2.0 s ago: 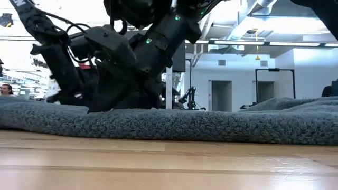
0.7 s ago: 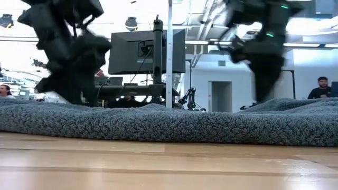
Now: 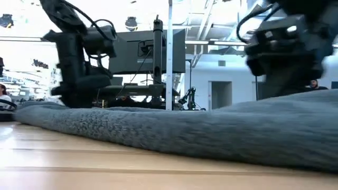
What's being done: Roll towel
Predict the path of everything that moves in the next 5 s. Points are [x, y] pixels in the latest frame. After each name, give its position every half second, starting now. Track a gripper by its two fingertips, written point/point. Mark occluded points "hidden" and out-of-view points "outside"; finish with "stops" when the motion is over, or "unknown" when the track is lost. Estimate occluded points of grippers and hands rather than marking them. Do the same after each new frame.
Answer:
gray fluffy towel: [206, 130] [209, 129] [212, 129] [211, 133] [186, 134] [149, 131] [133, 108] [128, 86] [118, 81] [114, 78] [114, 78]
robot's left gripper: [81, 122]/[86, 122] [122, 55]/[126, 48] [147, 74]/[156, 59] [77, 139]/[80, 141] [90, 82]/[92, 79] [79, 63]/[79, 55] [68, 56]/[68, 46] [53, 26]/[52, 6] outside outside outside
robot's right gripper: [260, 109]/[270, 123] [273, 47]/[273, 68] outside outside [335, 113]/outside [281, 124]/[323, 171] [178, 79]/[180, 84] [155, 53]/[155, 53] [148, 37]/[148, 37] [160, 29]/[160, 29] [162, 28]/[162, 28]

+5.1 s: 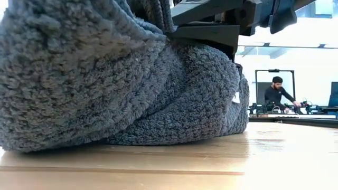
gray fluffy towel: [114, 78] [125, 85] [134, 91] [136, 91] [151, 95] [151, 95] [151, 95] [164, 121] [171, 123] [177, 125] [175, 120]
robot's left gripper: outside [96, 45]/[79, 19] [99, 43]/[94, 12] [94, 54]/[92, 33] [90, 56]/[88, 35] [90, 55]/[88, 34] [85, 57]/[85, 34] outside outside [133, 31]/outside [156, 104]/[198, 66]
robot's right gripper: [161, 27]/[161, 27] [151, 28]/[151, 28] [150, 24]/[150, 25] outside [258, 16]/[249, 35] [256, 53]/[246, 62] [217, 92]/[211, 93] [257, 77]/[257, 77] [283, 77]/[282, 77] outside/[332, 86] [322, 103]/[308, 110]

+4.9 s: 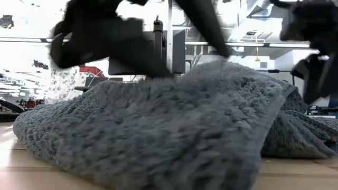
gray fluffy towel: [177, 127] [169, 95] [169, 95] [169, 95] [169, 95] [169, 95] [169, 95] [169, 95] [167, 104] [166, 113] [165, 118]
robot's left gripper: [182, 80]/[220, 46] outside outside [35, 57]/[35, 48] [39, 128]/[41, 136] [43, 132]/[41, 140] [51, 125]/[47, 132] [51, 125]/[46, 132] [39, 124]/[31, 132] [40, 124]/[32, 131] [44, 77]/[36, 74]
robot's right gripper: [321, 96]/[306, 104] [337, 119]/[321, 124] [252, 57]/[251, 79] [194, 57]/[201, 86] [203, 79]/[205, 86] [315, 68]/[316, 70] outside outside outside outside outside

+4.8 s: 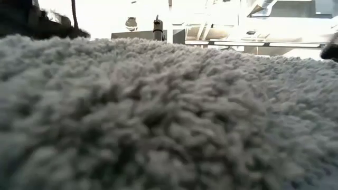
gray fluffy towel: [165, 118] [165, 118] [165, 118] [166, 110] [169, 98] [169, 95] [169, 99] [169, 108] [151, 129] [151, 130] [153, 132]
robot's left gripper: [40, 110]/[31, 115] [12, 52]/outside [1, 49]/outside [1, 49]/outside outside [4, 46]/outside [62, 105]/[69, 107] [81, 127]/[82, 131] [100, 92]/[101, 92] [118, 3]/outside [20, 104]/[17, 87]
robot's right gripper: outside [286, 62]/[283, 90] [235, 77]/[236, 110] [262, 64]/[261, 67] outside outside/[337, 91] [247, 69]/[256, 94] [250, 115]/[266, 138] [196, 31]/[201, 60] [213, 21]/[210, 42] [205, 107]/[205, 110]

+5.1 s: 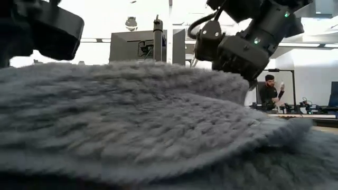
gray fluffy towel: [153, 132] [145, 121] [145, 121] [146, 122] [148, 122] [147, 124] [147, 128] [150, 132] stops
robot's left gripper: outside outside outside outside [15, 83]/[13, 62] [81, 114]/[77, 111] [66, 132]/[60, 131] [70, 120]/[65, 118] outside outside outside
robot's right gripper: [201, 117]/[202, 119] [212, 108]/[212, 111] [216, 74]/[212, 88] [209, 135]/[207, 134] [235, 50]/[223, 71] outside/[256, 40] outside/[328, 169] outside outside outside/[298, 4] outside/[325, 28]

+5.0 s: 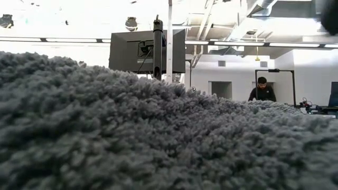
gray fluffy towel: [151, 133] [148, 131] [148, 131] [148, 131] [148, 137] [143, 139] [144, 136] [152, 119] [166, 95] [166, 90] [162, 95]
robot's right gripper: outside/[325, 28] outside/[308, 26] outside/[312, 29] outside/[319, 38] outside outside/[325, 131] outside outside/[255, 189] [309, 80]/[308, 80] [286, 8]/[286, 8] [337, 149]/[310, 146]

